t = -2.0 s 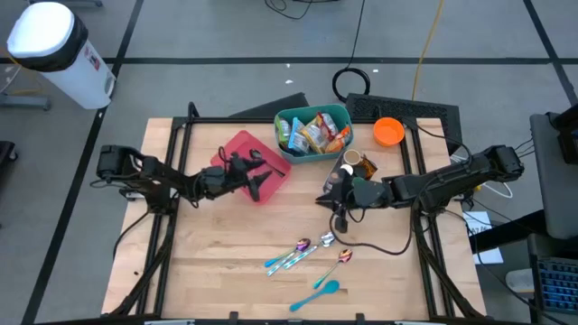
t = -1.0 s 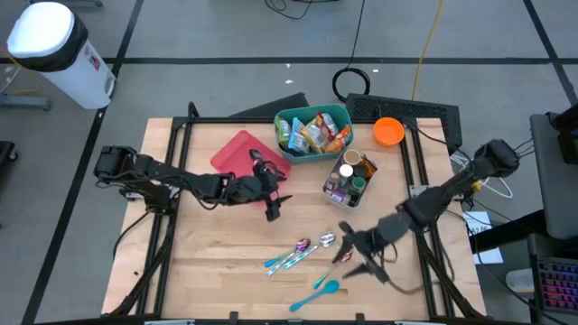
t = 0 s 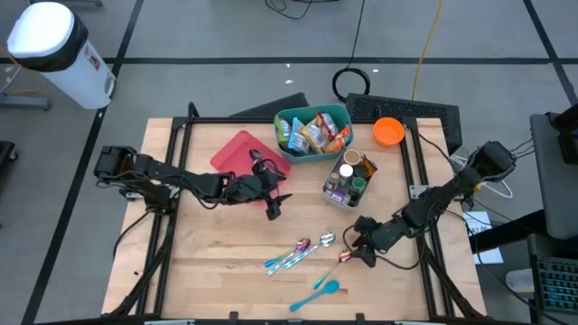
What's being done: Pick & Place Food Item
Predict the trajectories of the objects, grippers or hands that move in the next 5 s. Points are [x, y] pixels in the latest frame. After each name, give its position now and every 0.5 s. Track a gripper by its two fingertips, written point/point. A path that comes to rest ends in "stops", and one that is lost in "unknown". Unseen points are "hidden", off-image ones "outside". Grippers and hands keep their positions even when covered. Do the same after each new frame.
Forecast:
iridescent spoon with teal handle: [334, 267] [333, 268] [323, 244] [314, 221] [298, 194] [297, 195] [275, 174] [250, 160] [241, 161] stops
robot's left gripper: [286, 179]/[292, 194] [286, 179]/[292, 194] [286, 179]/[292, 194] [286, 179]/[292, 194] [294, 189]/[297, 205] [294, 190]/[296, 201] [290, 184]/[290, 185] [250, 163]/[250, 163] [238, 157]/[239, 158] [237, 155]/[243, 159] [247, 160]/[253, 167]
robot's right gripper: [350, 256]/[352, 247] [345, 255]/[347, 249] [343, 251]/[343, 251] [331, 232]/[331, 232] [320, 183]/[320, 183] [316, 188]/[316, 188] [320, 186]/[322, 182] [322, 191]/[324, 184] [322, 190]/[324, 184] [321, 190]/[324, 184] [319, 197]/[321, 190]

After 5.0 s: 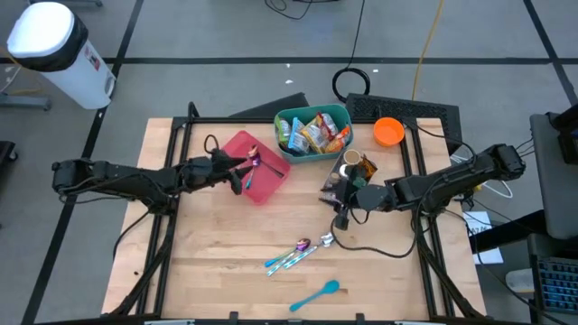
blue plastic spoon: [317, 294] [317, 294] [317, 294] [317, 294] [316, 298] [311, 261] [304, 200] [301, 200] [294, 204] [288, 206] [287, 206]
robot's left gripper: [247, 160]/[253, 167] [248, 160]/[254, 168] [248, 161]/[253, 168] [249, 165]/[254, 172] [249, 166]/[254, 172] [251, 165]/[255, 171] [273, 182]/[275, 192] [296, 195]/[299, 205] [298, 196]/[301, 206] stops
robot's right gripper: [319, 197]/[321, 190] [323, 274]/[317, 257] [341, 285]/[345, 272] [335, 290]/[337, 280] [333, 283]/[333, 283] [330, 246]/[330, 246] [323, 190]/[323, 190] [318, 191]/[318, 191] [308, 201]/[308, 201] [299, 206]/[299, 206] [289, 207]/[289, 207]

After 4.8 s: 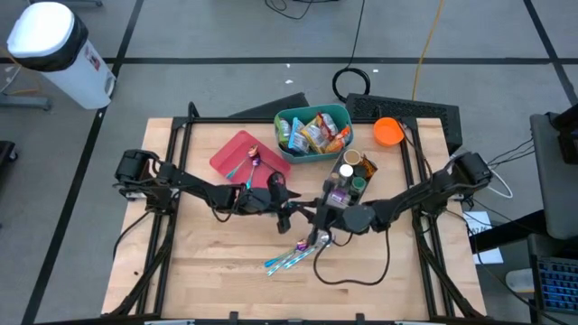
blue plastic spoon: [286, 207] [289, 205] [291, 204] [293, 202] [295, 201] [272, 182] [241, 157] [238, 159] stops
robot's left gripper: [301, 193]/[304, 204] [301, 194]/[304, 205] [301, 195]/[303, 205] [303, 200]/[305, 211] [304, 209]/[305, 210] [279, 184]/[280, 184] [248, 154]/[249, 155] [238, 150]/[241, 152] [237, 149]/[246, 155] [247, 156]/[255, 164] [246, 161]/[254, 168]
robot's right gripper: [292, 206]/[292, 206] [295, 203]/[295, 203] [311, 196]/[311, 196] [316, 196]/[316, 196] [315, 197]/[315, 197] [321, 197]/[322, 193] [320, 195]/[322, 190] [320, 194]/[322, 190] [320, 195]/[322, 190] [317, 225]/[317, 215] [337, 247]/[339, 236]

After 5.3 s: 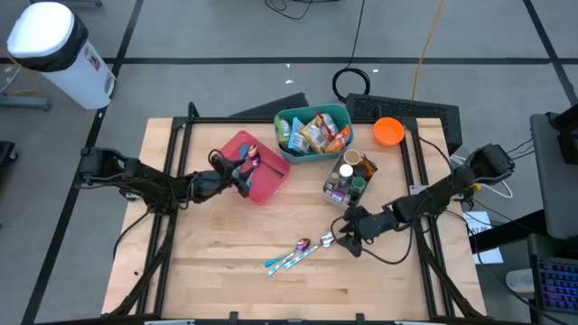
silver spoon with patterned handle: [310, 251] [310, 251] [309, 253] [307, 254] [308, 234] [308, 213] [308, 213] [307, 211] [293, 192] [248, 153] [240, 152]
robot's left gripper: [246, 161]/[254, 168] [246, 161]/[254, 169] [246, 162]/[254, 169] [247, 162]/[254, 170] [267, 171]/[270, 180] [295, 205]/[295, 218] [303, 206]/[305, 219] [303, 214]/[303, 219] [298, 198]/[299, 200] [251, 163]/[252, 164] [240, 156]/[242, 157]
robot's right gripper: [336, 241]/[340, 232] [329, 243]/[333, 235] [329, 239]/[331, 237] [328, 238]/[328, 238] [335, 209]/[335, 209] [332, 201]/[332, 201] [330, 201]/[330, 201] [330, 201]/[330, 201] [332, 199]/[333, 196] stops

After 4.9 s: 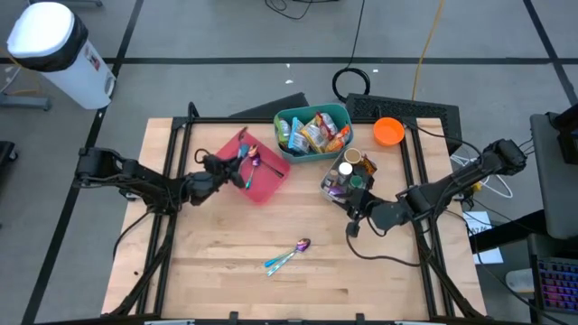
silver spoon with patterned handle: [239, 150] [245, 162] [248, 170] [248, 170] [248, 170] [248, 170] [248, 170] [248, 170] [252, 167] [258, 163] [251, 161]
robot's left gripper: [241, 157]/[243, 158] [240, 157]/[242, 158] [241, 158]/[243, 159] [249, 169]/[255, 176] [246, 173]/[251, 179] [236, 176]/[242, 181] [234, 171]/[242, 179] [229, 173]/[238, 180] [233, 175]/[235, 177] [243, 169]/[244, 171] [237, 164]/[237, 167]

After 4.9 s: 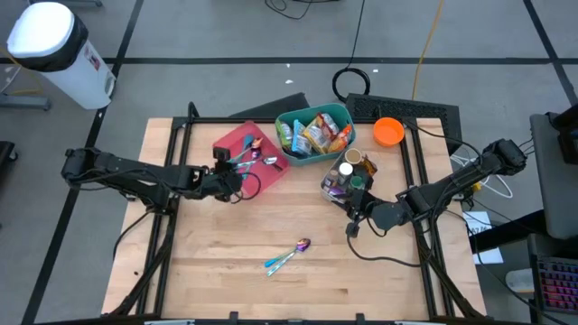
silver spoon with patterned handle: [253, 162] [242, 156] [243, 156] [244, 156] [246, 156] [246, 157] [249, 157] [252, 156] [259, 163] [259, 166] [256, 168]
robot's left gripper: [238, 164]/[238, 167] [235, 149]/[236, 157] [238, 139]/[242, 150] [241, 160]/[247, 170] [225, 159]/[233, 166] [228, 164]/[230, 167] [231, 160]/[232, 163] [227, 148]/[226, 150] [241, 149]/[239, 151] [246, 147]/[244, 151] [247, 140]/[245, 151]

